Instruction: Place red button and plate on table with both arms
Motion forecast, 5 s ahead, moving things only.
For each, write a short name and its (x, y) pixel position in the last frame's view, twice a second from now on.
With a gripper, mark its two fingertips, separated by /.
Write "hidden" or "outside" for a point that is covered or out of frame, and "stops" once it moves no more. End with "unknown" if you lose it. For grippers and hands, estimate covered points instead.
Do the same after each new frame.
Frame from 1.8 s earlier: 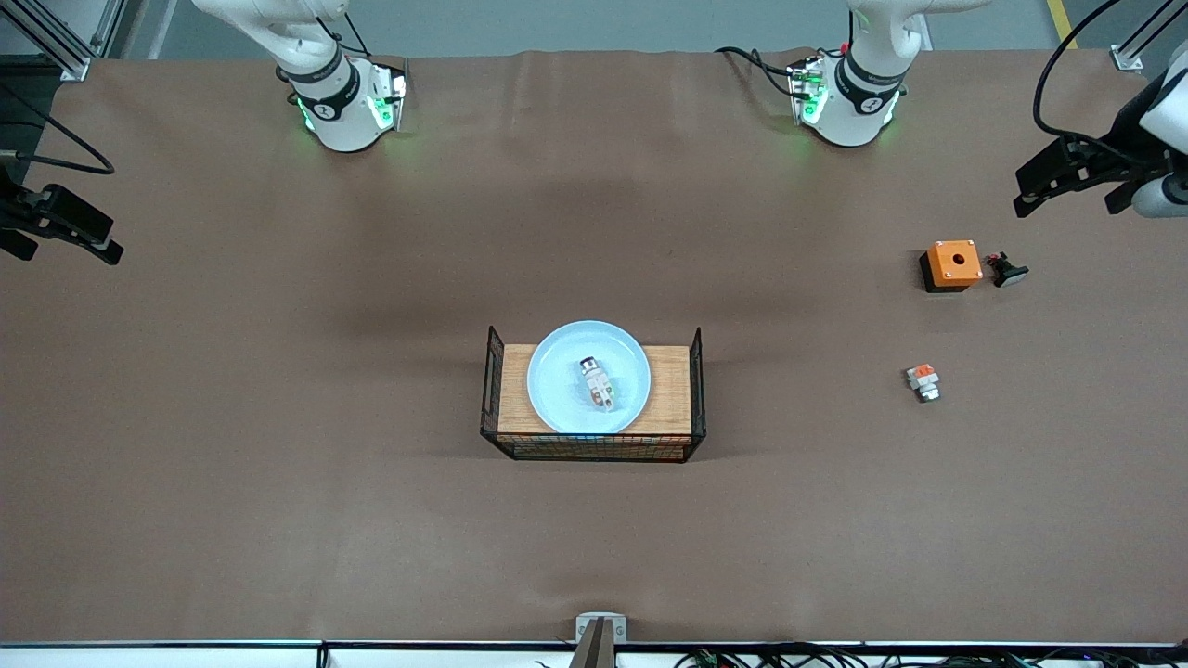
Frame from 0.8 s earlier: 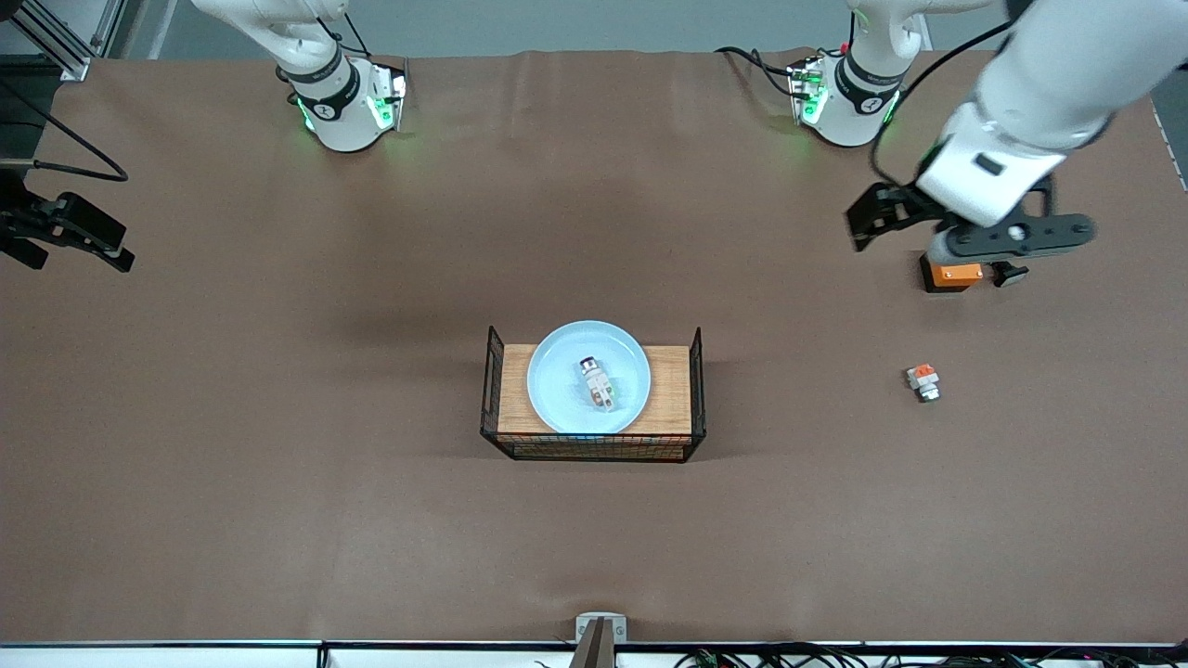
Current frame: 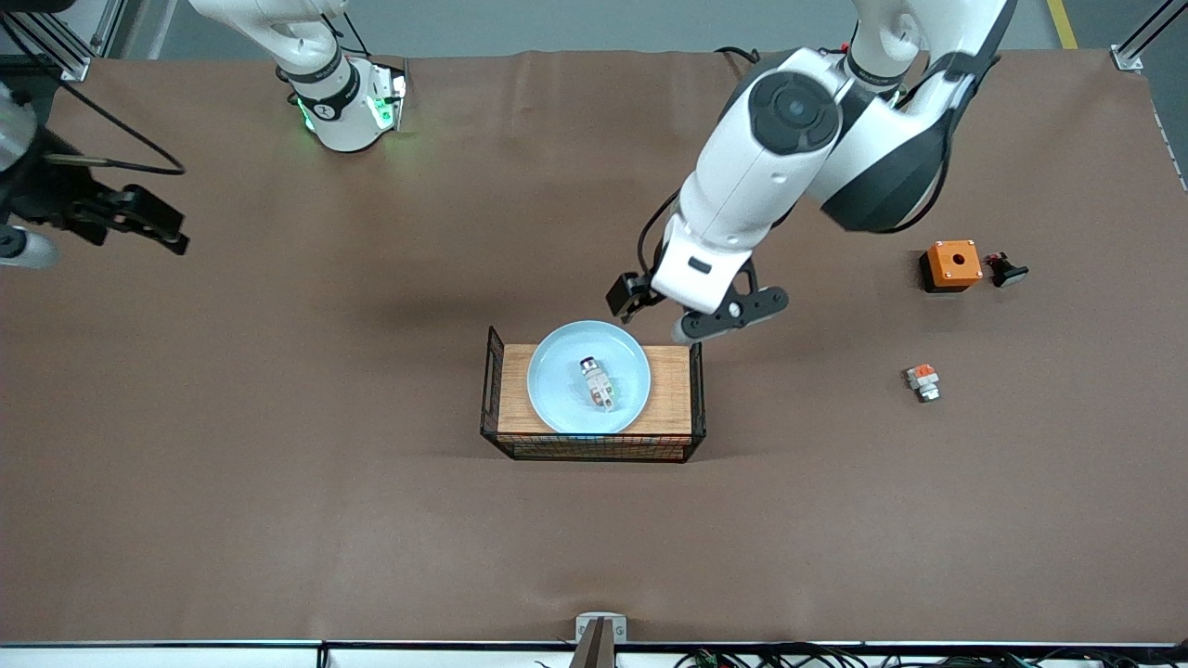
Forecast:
red button with white body: (596, 382) (596, 382) (596, 382) (596, 382) (595, 385) (616, 374) (681, 359) (842, 381) (945, 397) (971, 406) (972, 405)
robot's left gripper: (624, 317)/(684, 299) (589, 368)/(644, 351) (580, 387)/(632, 372) (575, 392)/(616, 380) (576, 395)/(607, 387) (587, 384)/(607, 379) (664, 357)/(685, 348) (838, 382)/(858, 371) (960, 414)/(980, 407) (979, 422)/(997, 419) (965, 408)/(982, 406)
robot's right gripper: (106, 238)/(181, 247) (213, 207)/(285, 224) (259, 212)/(328, 233) (326, 217)/(385, 251) (387, 227)/(441, 263) (413, 234)/(465, 271) (479, 250)/(520, 292) (541, 274)/(571, 318) (558, 296)/(582, 341) (553, 309)/(573, 354) (559, 322)/(571, 349)

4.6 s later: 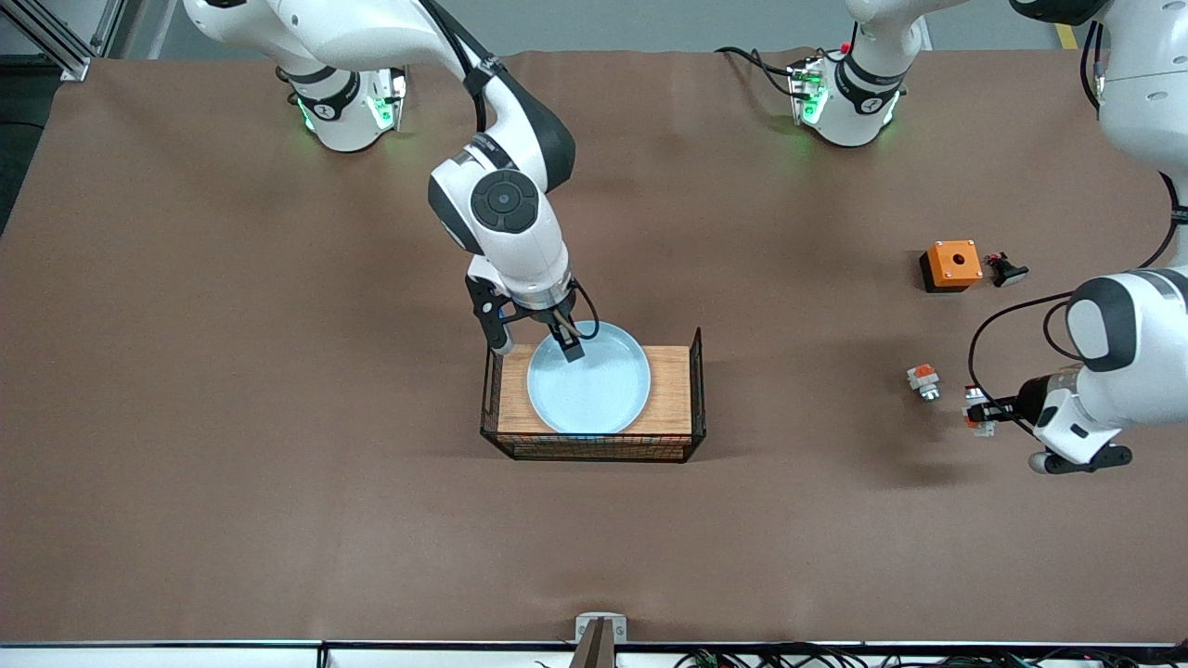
light blue plate: (588, 379) (588, 379) (588, 379) (591, 379) (597, 380) (555, 367) (447, 333) (340, 299) (273, 308) (259, 374) (263, 392)
robot's left gripper: (975, 417)/(992, 414) (965, 407)/(983, 405) (962, 406)/(1003, 401) (1010, 413)/(1068, 406) (1033, 378)/(1093, 356) (1049, 321)/(1120, 299) (1044, 275)/(1119, 255) (1020, 228)/(1099, 211) (1015, 215)/(1096, 201) stops
robot's right gripper: (554, 311)/(573, 353) (559, 323)/(571, 349) (561, 327)/(571, 349) (564, 330)/(571, 346) (569, 336)/(570, 339) (568, 327)/(569, 328) (527, 258)/(527, 259) (347, 221)/(349, 222) (144, 288)/(146, 289) (182, 370)/(184, 370) (213, 388)/(215, 388)

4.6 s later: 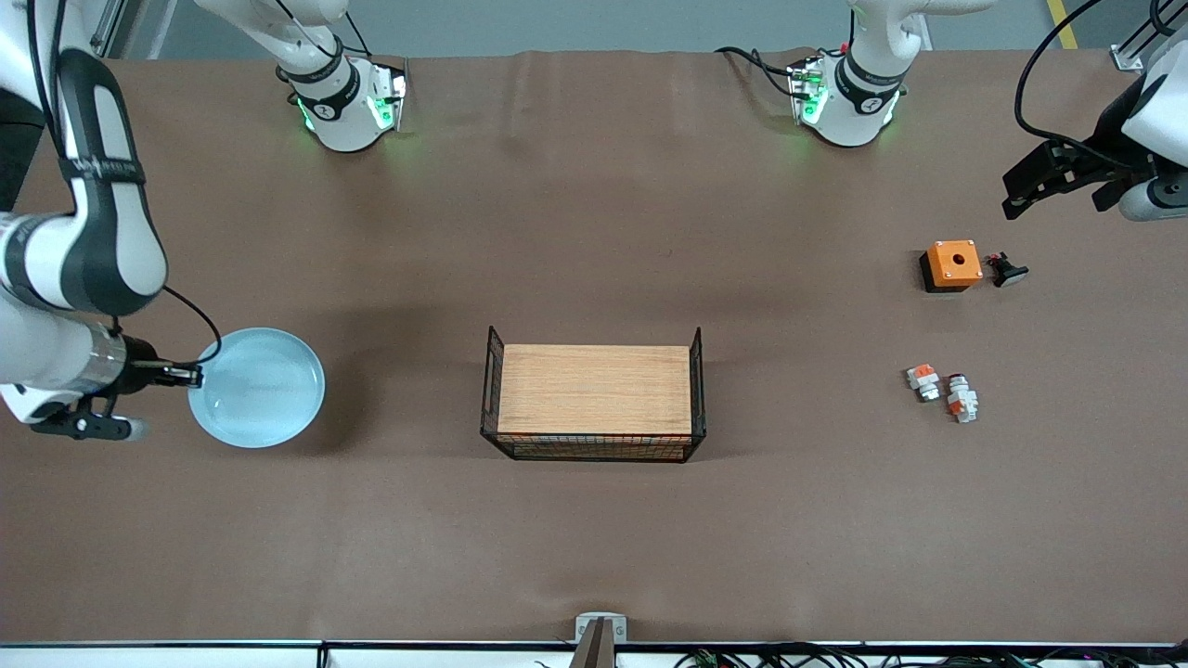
light blue plate: (256, 388) (265, 393) (274, 398) stops
robot's right gripper: (194, 379)/(195, 380) (217, 389)/(218, 389) (222, 395)/(224, 395) (230, 398)/(236, 399) (196, 387)/(238, 389) (163, 351)/(223, 357) (97, 282)/(168, 288) (121, 226)/(193, 235) (107, 230)/(181, 239) (72, 256)/(147, 265) (68, 279)/(142, 286)

